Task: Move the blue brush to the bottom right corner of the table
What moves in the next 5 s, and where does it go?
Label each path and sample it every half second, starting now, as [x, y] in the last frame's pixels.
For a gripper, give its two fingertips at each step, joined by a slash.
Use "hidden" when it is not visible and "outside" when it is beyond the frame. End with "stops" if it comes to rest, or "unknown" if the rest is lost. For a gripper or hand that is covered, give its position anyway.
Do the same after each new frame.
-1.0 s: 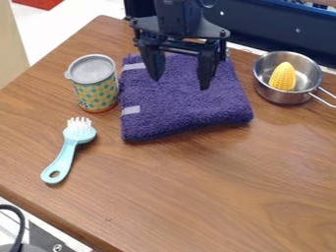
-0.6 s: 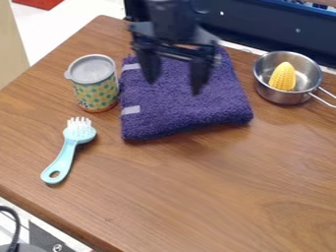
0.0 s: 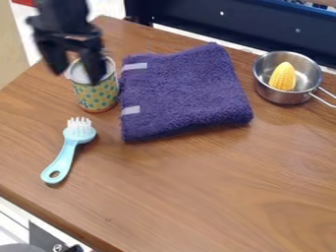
light blue brush: [69, 150] [69, 150] [69, 150] [71, 151] [73, 145] [77, 128] [96, 116] [161, 139] [223, 182] [244, 204] [250, 216]
black robot gripper: [58, 75]/[95, 86] [47, 119]/[82, 128] [48, 139]/[82, 150] [56, 148]/[89, 158] [61, 146]/[88, 155] [65, 135]/[85, 142] [84, 125]/[104, 132] [148, 146]/[171, 152] [211, 191]/[236, 197] [228, 212]/[257, 219] [231, 214]/[275, 224]

